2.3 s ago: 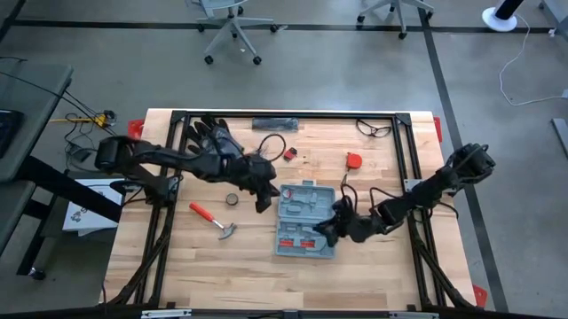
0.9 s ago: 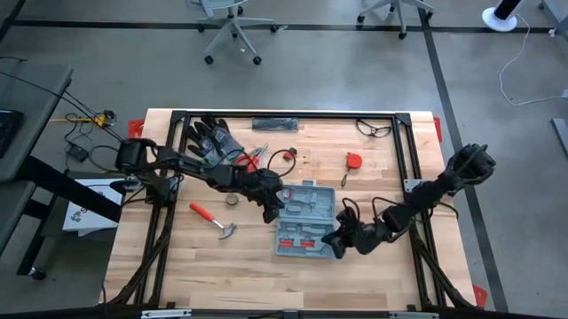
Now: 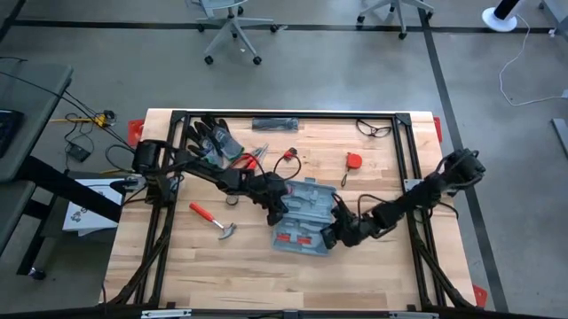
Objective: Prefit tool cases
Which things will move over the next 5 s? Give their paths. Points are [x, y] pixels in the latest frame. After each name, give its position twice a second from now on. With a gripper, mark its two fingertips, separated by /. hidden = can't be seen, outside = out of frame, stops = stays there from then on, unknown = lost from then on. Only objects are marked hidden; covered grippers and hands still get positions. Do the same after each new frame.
blue-grey open tool case: [304, 218] [304, 210] [304, 202] [300, 198] stops
small red bit holder: [283, 237] [282, 229] [280, 221] stops
small red bit holder: [304, 240] [302, 232] [300, 223] [301, 220] stops
robot's left gripper: [287, 211]/[287, 211] [286, 194]/[286, 194] [286, 207]/[286, 207] [283, 216]/[283, 216] [283, 218]/[283, 218] [282, 216]/[282, 216] [279, 215]/[279, 220] [280, 210]/[280, 221] stops
robot's right gripper: [321, 230]/[321, 230] [317, 218]/[317, 218] [319, 213]/[319, 213] [317, 205]/[317, 205] [311, 204]/[311, 204] [307, 218]/[307, 218] [311, 218]/[311, 218] stops

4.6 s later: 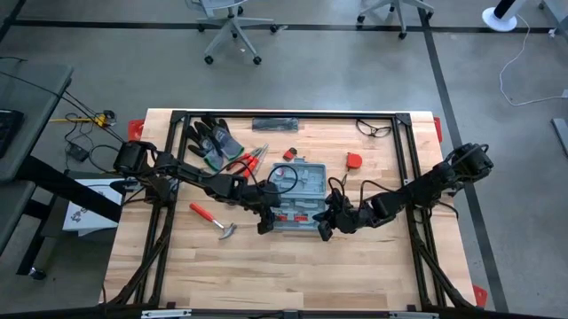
robot's left gripper: [280, 207]/[281, 218] [280, 209]/[281, 220] [275, 214]/[274, 225] [285, 206]/[286, 218] [287, 203]/[289, 213] [294, 202]/[295, 213] [294, 203]/[294, 214] [281, 213]/[282, 224] [282, 209]/[284, 220] stops
robot's right gripper: [314, 217]/[314, 217] [314, 216]/[314, 216] [314, 213]/[314, 213] [311, 208]/[311, 208] [308, 214]/[308, 214] [304, 207]/[304, 207] [299, 204]/[299, 204] [302, 208]/[302, 208] stops

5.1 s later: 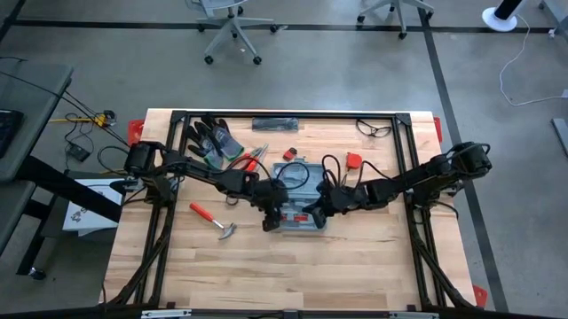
robot's left gripper: [282, 208]/[284, 219] [281, 210]/[281, 222] [279, 214]/[279, 225] [279, 214]/[279, 220] [281, 216]/[282, 221] [283, 212]/[284, 217] [280, 211]/[280, 216] [260, 195]/[261, 200] [255, 194]/[257, 200] [260, 190]/[264, 199] [298, 199]/[298, 210]
robot's right gripper: [304, 210]/[304, 210] [307, 212]/[307, 212] [308, 208]/[308, 208] [312, 214]/[312, 214] [309, 219]/[309, 219] [310, 219]/[310, 219] [311, 219]/[311, 219] [311, 218]/[311, 218] [310, 219]/[310, 219] [315, 212]/[315, 212] [318, 210]/[318, 210]

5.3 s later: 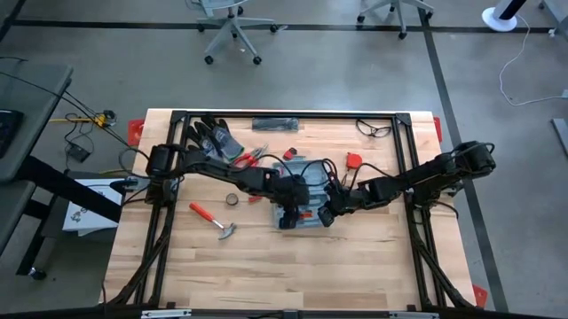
robot's left gripper: [304, 203]/[303, 215] [301, 208]/[299, 220] [303, 209]/[302, 220] [305, 211]/[305, 220] [306, 213]/[306, 218] [305, 216]/[305, 216] [307, 217]/[307, 219] [309, 208]/[307, 220] [306, 212]/[305, 218] [303, 215]/[302, 217] [306, 208]/[306, 208]

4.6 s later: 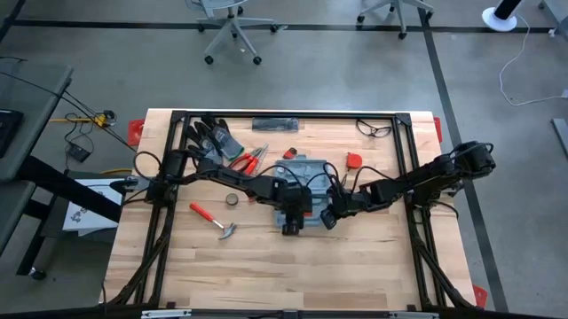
robot's left gripper: [303, 213]/[303, 214] [302, 208]/[302, 209] [294, 207]/[296, 214] [287, 199]/[291, 209] [289, 204]/[292, 214] stops
robot's right gripper: [322, 212]/[322, 212] [316, 215]/[316, 215] [313, 209]/[314, 203] [302, 212]/[303, 205] [304, 215]/[305, 209] [310, 220]/[311, 214] [311, 220]/[311, 213] [313, 222]/[313, 215] [312, 220]/[312, 216] [316, 216]/[316, 216] [318, 211]/[318, 211]

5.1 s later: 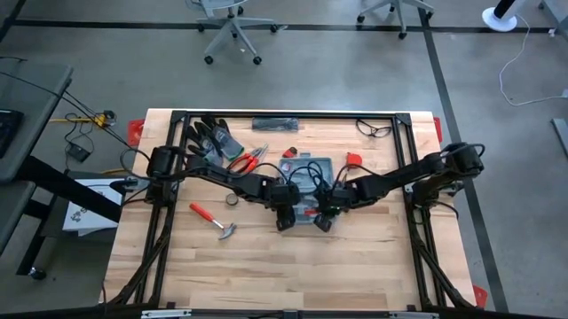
robot's left gripper: [291, 203]/[294, 213] [297, 209]/[297, 209] [296, 212]/[296, 212] [308, 212]/[307, 215] [314, 204]/[313, 216] [312, 202]/[311, 212] [302, 206]/[302, 215] stops
robot's right gripper: [317, 211]/[317, 210] [315, 210]/[315, 210] [315, 217]/[315, 217] [326, 208]/[326, 208] [334, 205]/[334, 205] [332, 202]/[332, 202] [327, 204]/[327, 204] [322, 210]/[322, 210] stops

